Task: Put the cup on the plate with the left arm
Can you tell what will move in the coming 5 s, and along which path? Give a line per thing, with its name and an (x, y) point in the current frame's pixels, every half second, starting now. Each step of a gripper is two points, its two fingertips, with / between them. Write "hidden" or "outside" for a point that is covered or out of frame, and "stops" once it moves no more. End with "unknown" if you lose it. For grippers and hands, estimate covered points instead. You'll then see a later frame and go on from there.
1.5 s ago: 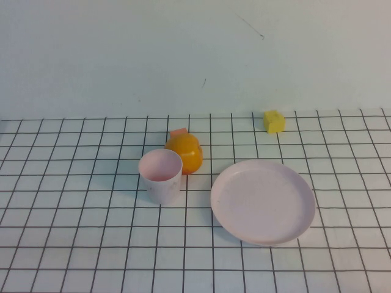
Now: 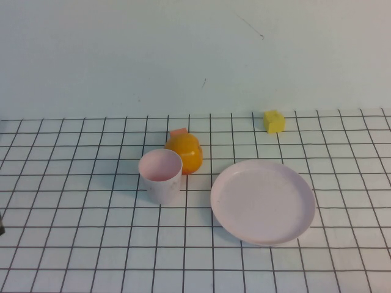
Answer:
pink cup: (161, 176) (161, 176) (161, 176) (161, 176) (157, 179) (203, 144) (262, 178) (265, 188) stops
black robot gripper: outside (79, 157)/(82, 145) (140, 141)/(146, 130) (148, 163)/(158, 148) (142, 173)/(151, 166) (184, 139)/(191, 133) (250, 169)/(260, 165) (265, 172)/(275, 170) (263, 139)/(280, 134) outside outside

